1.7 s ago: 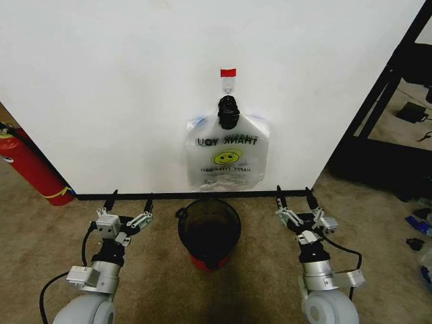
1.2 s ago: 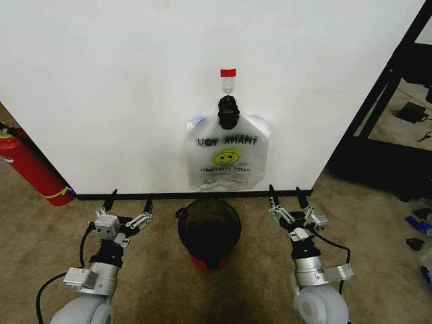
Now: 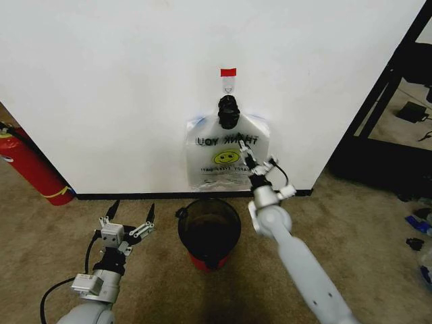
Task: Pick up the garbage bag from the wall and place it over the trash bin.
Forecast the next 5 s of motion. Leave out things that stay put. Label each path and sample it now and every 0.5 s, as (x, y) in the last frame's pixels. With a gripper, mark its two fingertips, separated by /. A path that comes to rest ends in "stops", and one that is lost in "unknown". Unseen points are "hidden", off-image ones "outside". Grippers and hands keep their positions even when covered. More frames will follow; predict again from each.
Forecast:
translucent plastic garbage bag with blue handles: (227, 151) (227, 151) (227, 151) (227, 151) (226, 151) (226, 152) (227, 152) (227, 154) (231, 159) (234, 164) (235, 168)
robot's left gripper: (120, 201)/(152, 204) (120, 201)/(151, 204) (124, 201)/(154, 204) (123, 202)/(153, 205) stops
robot's right gripper: (247, 144)/(240, 134) (235, 129)/(226, 119) (234, 127)/(224, 118) (231, 121)/(225, 115) (230, 121)/(227, 118) (232, 123)/(229, 121) (230, 120)/(229, 119) (233, 130)/(233, 130) (239, 174)/(239, 174) (246, 193)/(246, 193) (245, 209)/(245, 209)

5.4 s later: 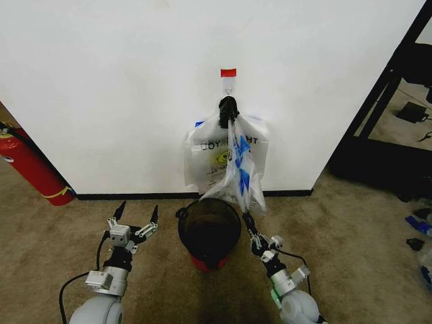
translucent plastic garbage bag with blue handles: (235, 171) (234, 170) (234, 169) (235, 168) (232, 165) (229, 163) (229, 163) (229, 163) (231, 162) (236, 161) (237, 162)
robot's left gripper: (126, 202)/(155, 206) (125, 202)/(154, 206) (123, 195)/(153, 199) (148, 174)/(177, 182) (141, 176)/(170, 183) (141, 182)/(170, 189) (142, 183)/(171, 189) (145, 184)/(174, 191) (147, 184)/(176, 191) (188, 169)/(215, 181) (234, 169)/(257, 183)
robot's right gripper: (247, 223)/(247, 223) (250, 233)/(250, 233) (245, 210)/(243, 211) (247, 226)/(237, 240) (274, 186)/(258, 201) (266, 167)/(251, 175) (260, 158)/(249, 164) (252, 162)/(250, 163) (254, 158)/(254, 158) (265, 158)/(265, 158) (267, 160)/(267, 160)

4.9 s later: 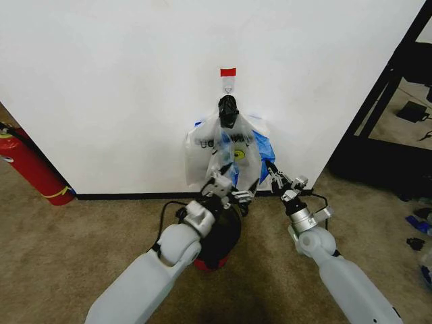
translucent plastic garbage bag with blue handles: (238, 162) (236, 161) (235, 160) (234, 158) (233, 157) (231, 158) (230, 159) (228, 163) (222, 176) (215, 186) (210, 180)
robot's left gripper: (234, 167)/(258, 182) (228, 167)/(248, 180) (215, 158)/(231, 172) (198, 149)/(214, 163) (187, 150)/(205, 163) (187, 154)/(197, 162) (188, 160)/(189, 160) (183, 160)/(183, 160) (170, 184)/(170, 184) (148, 176)/(148, 176) (138, 178)/(138, 178)
robot's right gripper: (267, 160)/(267, 160) (261, 162)/(261, 162) (259, 159)/(259, 159) (262, 156)/(262, 156) (262, 159)/(262, 159) (260, 160)/(260, 160) (262, 159)/(262, 159) (265, 168)/(265, 168) (270, 208)/(270, 208) (276, 203)/(276, 204) (277, 184)/(277, 184)

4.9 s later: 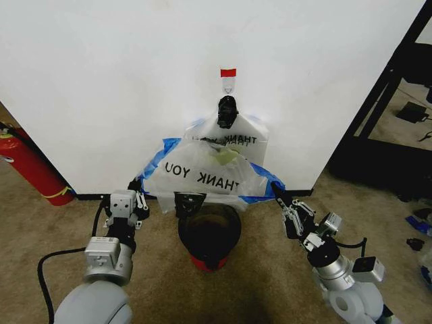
translucent plastic garbage bag with blue handles: (209, 177) (211, 194) (215, 206) (219, 209) (216, 212) (221, 207) (217, 209) (209, 220) (203, 235) (205, 237) (209, 237)
robot's left gripper: (137, 177)/(137, 177) (142, 188)/(142, 188) (162, 210)/(162, 210) (173, 219)/(173, 219) (169, 223)/(170, 223) (183, 208)/(183, 208) (174, 209)/(175, 209) (159, 230)/(159, 230) (156, 249)/(157, 249) (164, 250)/(164, 251) (170, 253)/(170, 253)
robot's right gripper: (275, 186)/(275, 186) (281, 180)/(281, 180) (277, 189)/(277, 189) (276, 191)/(276, 191) (255, 216)/(255, 216) (267, 198)/(267, 198) (264, 203)/(264, 203) (260, 233)/(260, 233) (258, 249)/(258, 249) (262, 232)/(262, 232) (263, 225)/(263, 225)

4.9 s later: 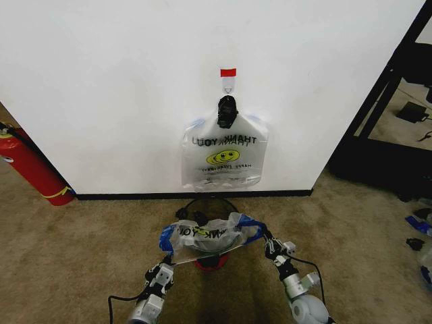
translucent plastic garbage bag with blue handles: (209, 237) (208, 238) (206, 239) (205, 240) (205, 240) (207, 240) (209, 240) (208, 237) (206, 228) (206, 223) (208, 223)
robot's left gripper: (168, 254)/(168, 254) (168, 248)/(176, 253) (155, 246)/(171, 265) (142, 217)/(164, 235) (155, 212)/(171, 234) (155, 213)/(167, 229) (166, 217)/(169, 221) (166, 214)/(167, 214) (169, 211)/(169, 211) (168, 213)/(168, 213) (169, 224)/(169, 224)
robot's right gripper: (263, 227)/(263, 227) (270, 231)/(264, 235) (279, 231)/(269, 249) (266, 208)/(254, 229) (257, 203)/(252, 227) (237, 203)/(235, 223) (235, 210)/(234, 217) (232, 203)/(232, 203) (227, 195)/(227, 195) (226, 194)/(226, 194) (230, 209)/(230, 209)

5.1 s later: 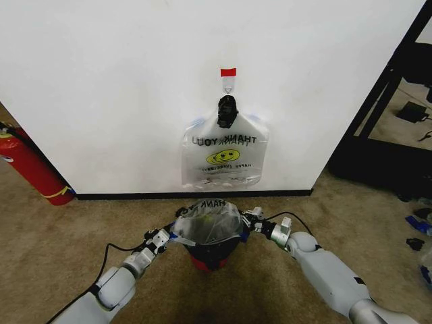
robot's left gripper: (169, 225)/(169, 225) (154, 217)/(160, 222) (150, 215)/(165, 228) (142, 205)/(162, 221) (160, 229)/(163, 255) (171, 234)/(172, 260) (170, 235)/(172, 248) (170, 240)/(170, 240) (171, 252)/(171, 252) (169, 262)/(169, 262) (166, 264)/(166, 264)
robot's right gripper: (232, 210)/(231, 210) (241, 203)/(236, 210) (256, 213)/(248, 232) (252, 219)/(247, 243) (251, 219)/(250, 233) (246, 222)/(245, 229) (243, 228)/(243, 228) (243, 230)/(243, 230) (246, 239)/(246, 239) (245, 245)/(245, 245) (246, 245)/(246, 245)

